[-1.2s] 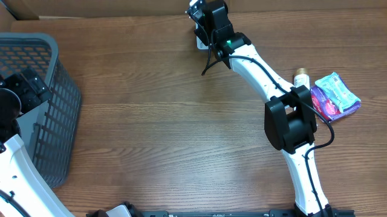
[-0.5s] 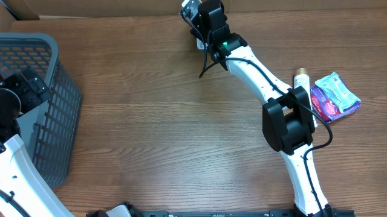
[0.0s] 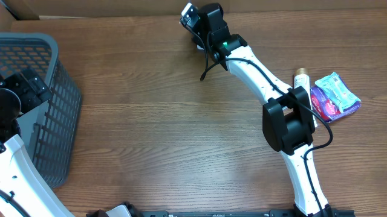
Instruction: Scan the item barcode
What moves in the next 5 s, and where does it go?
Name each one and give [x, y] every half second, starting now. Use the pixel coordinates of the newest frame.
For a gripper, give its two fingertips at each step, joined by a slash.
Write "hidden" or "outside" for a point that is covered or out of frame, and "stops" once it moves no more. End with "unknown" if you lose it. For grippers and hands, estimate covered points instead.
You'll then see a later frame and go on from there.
green drink pouch: hidden hidden [299, 77] [325, 90] [314, 98] stops
robot's right gripper: [204, 24]/[204, 24] [216, 29]/[216, 29] [293, 64]/[293, 64] [335, 85]/[336, 86] [322, 75]/[340, 92] [291, 76]/[321, 79] [293, 89]/[325, 87] [293, 95]/[327, 87] [290, 108]/[329, 92] [277, 125]/[312, 112] [281, 127]/[315, 118]

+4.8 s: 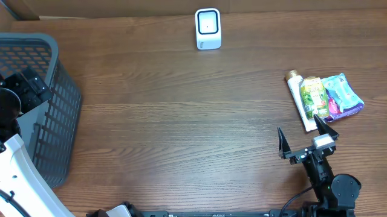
robot's left gripper: outside/[34, 84] outside/[34, 84] outside/[34, 84] outside/[34, 84] [18, 67]/[66, 52] [84, 78]/[127, 82] [96, 113]/[135, 115] [113, 124]/[146, 130] stops

